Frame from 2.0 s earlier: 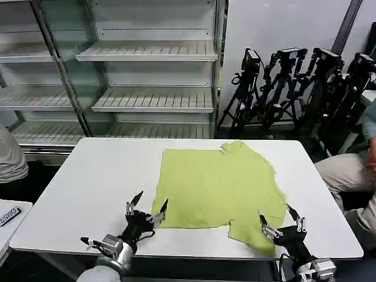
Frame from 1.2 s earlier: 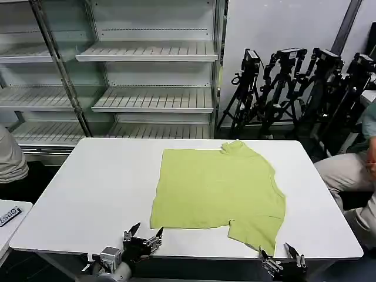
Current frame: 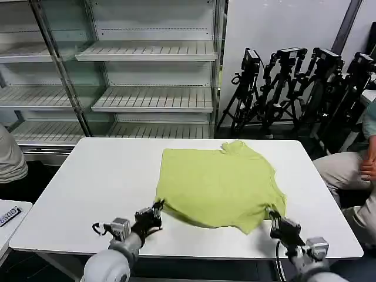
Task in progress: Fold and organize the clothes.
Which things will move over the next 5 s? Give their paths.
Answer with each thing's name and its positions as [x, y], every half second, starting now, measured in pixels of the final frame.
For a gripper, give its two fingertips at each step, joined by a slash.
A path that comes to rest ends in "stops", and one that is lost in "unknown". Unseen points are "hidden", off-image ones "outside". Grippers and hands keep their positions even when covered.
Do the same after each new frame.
lime green T-shirt: [220, 187] [218, 176] [218, 176] [219, 176] [219, 176] [218, 178] [213, 190] [206, 204] stops
robot's left gripper: [163, 195]/[163, 195] [164, 177]/[164, 177] [152, 175]/[170, 176] [155, 186]/[174, 188] [165, 190]/[165, 190] [164, 192]/[165, 192] [151, 202]/[151, 202] [128, 214]/[150, 218] [135, 184]/[157, 189] [145, 163]/[163, 166] [143, 165]/[159, 167]
robot's right gripper: [266, 195]/[266, 195] [260, 176]/[260, 176] [253, 174]/[272, 172] [264, 191]/[284, 189] [276, 200]/[276, 200] [275, 203]/[275, 203] [271, 225]/[271, 225] [261, 231]/[285, 226] [254, 185]/[277, 182] [233, 159]/[251, 157] [223, 156]/[240, 155]

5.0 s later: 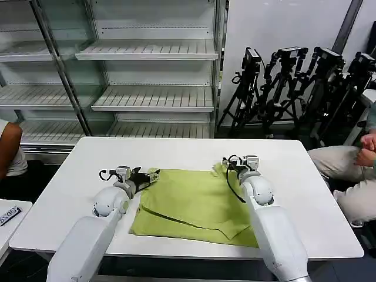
lime green T-shirt: [206, 207] [206, 207] [206, 207] [206, 209] [205, 211] [205, 214] [206, 216] [206, 217] [206, 217] [206, 217] [183, 217]
robot's left gripper: [143, 165]/[159, 167] [151, 166]/[151, 166] [154, 168]/[154, 168] [150, 166]/[150, 166] [147, 175]/[147, 175] [146, 185]/[146, 185] [147, 191]/[147, 191] [136, 191]/[156, 197] [145, 199]/[146, 199] [147, 206]/[147, 206] [129, 204]/[129, 204]
robot's right gripper: [223, 156]/[240, 155] [231, 159]/[231, 159] [229, 159]/[229, 159] [235, 158]/[235, 158] [246, 174]/[246, 174] [256, 184]/[256, 184] [259, 192]/[259, 192] [251, 200]/[272, 198] [256, 203]/[278, 201] [258, 204]/[281, 202] [260, 204]/[283, 202]

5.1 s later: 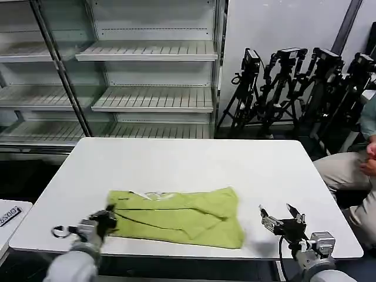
lime green T-shirt: [175, 217] [171, 216] [187, 216] [193, 217] [193, 218] [193, 218] [194, 218] [176, 214] [131, 205] [96, 197] [157, 211]
robot's left gripper: [116, 201]/[116, 201] [127, 186]/[127, 186] [191, 192]/[191, 192] [202, 184]/[224, 193] [169, 180]/[191, 185] [163, 200]/[164, 200] [164, 206]/[165, 206] [166, 203]/[166, 203] [87, 192]/[88, 192] [89, 169]/[89, 169] [180, 196]/[180, 196]
robot's right gripper: [260, 203]/[283, 202] [263, 205]/[286, 203] [269, 205]/[292, 204] [271, 205]/[295, 204] [268, 205]/[292, 204] [270, 205]/[293, 204] [268, 204]/[291, 202] [268, 203]/[292, 202] [264, 200]/[287, 199] [264, 200]/[287, 199] [269, 193]/[292, 191]

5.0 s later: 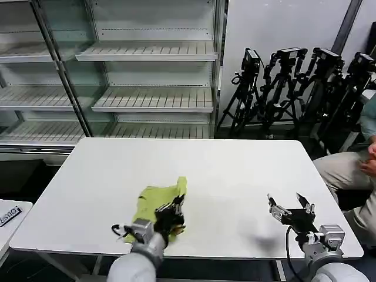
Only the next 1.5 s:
lime green T-shirt: [157, 211] [167, 210] [176, 209] [184, 207]
robot's left gripper: [180, 196]/[180, 196] [185, 175]/[207, 175] [150, 155]/[171, 156] [118, 152]/[140, 156]
robot's right gripper: [269, 193]/[292, 191] [272, 184]/[296, 182] [268, 177]/[292, 175] [260, 168]/[283, 165]

